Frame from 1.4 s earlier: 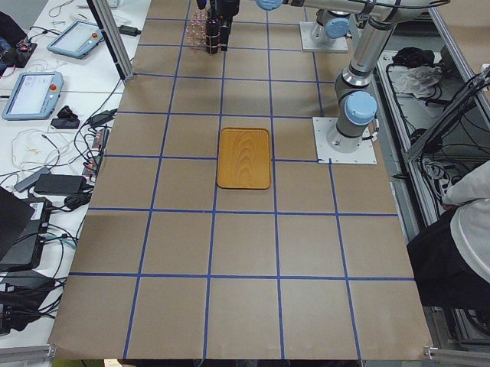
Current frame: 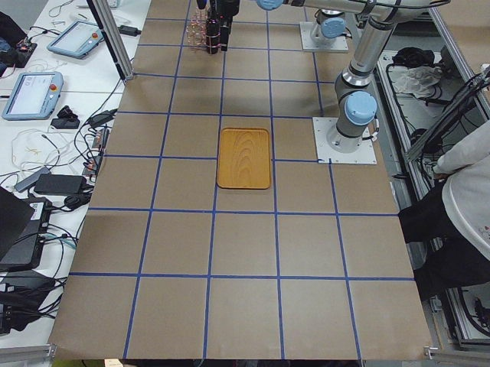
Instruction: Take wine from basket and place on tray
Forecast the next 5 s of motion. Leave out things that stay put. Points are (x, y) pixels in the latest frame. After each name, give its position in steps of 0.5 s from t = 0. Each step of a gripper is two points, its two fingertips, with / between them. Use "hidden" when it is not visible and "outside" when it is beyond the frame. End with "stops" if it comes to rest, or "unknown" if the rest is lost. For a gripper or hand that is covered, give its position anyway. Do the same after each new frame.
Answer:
dark wine bottle: (215, 23) (215, 23) (215, 23) (217, 21) (225, 13) (233, 5) (240, 12) (244, 37) (242, 62) (243, 72) (243, 73)
robot's right gripper: outside (213, 1)/outside (213, 4)/outside (215, 3)/outside outside outside outside (243, 22)/(244, 18) (240, 47)/(242, 43) (242, 55)/(243, 50) (233, 44)/(235, 32)

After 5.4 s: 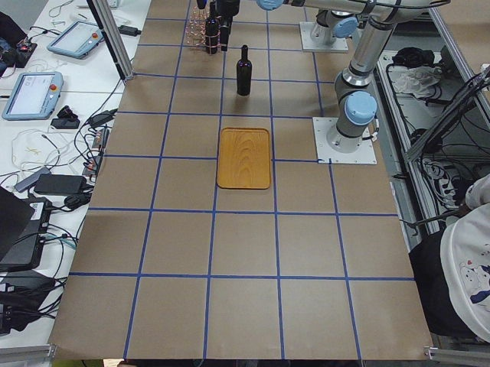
robot's left gripper: (224, 51)/(227, 35) (224, 51)/(227, 35) (224, 51)/(227, 35) (225, 51)/(227, 36) (230, 47)/(229, 32) (243, 48)/(243, 34) (242, 55)/(243, 42) (241, 56)/(242, 46) (242, 54)/(242, 53) (241, 54)/(242, 51) (243, 58)/(244, 48)
robot's right gripper: (226, 8)/outside outside outside outside outside stops

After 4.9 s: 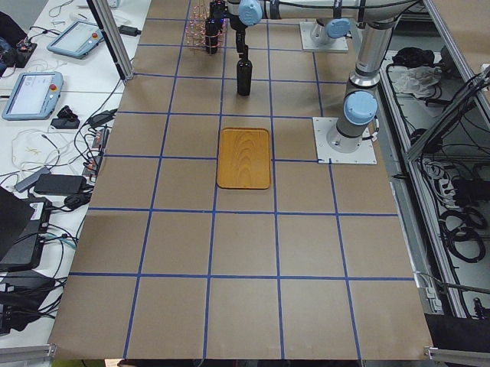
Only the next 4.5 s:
dark wine bottle: (244, 73) (242, 73) (241, 73) (243, 84) (249, 108) (246, 128) (244, 139) stops
robot's left gripper: (242, 57)/(243, 47) (244, 58)/(245, 49) (244, 56)/(244, 51) (242, 57)/(243, 52) (250, 86)/(251, 81) (246, 113)/(248, 107) (245, 123)/(247, 117) (246, 124)/(249, 117) (241, 121)/(247, 105) (233, 79)/(235, 62)

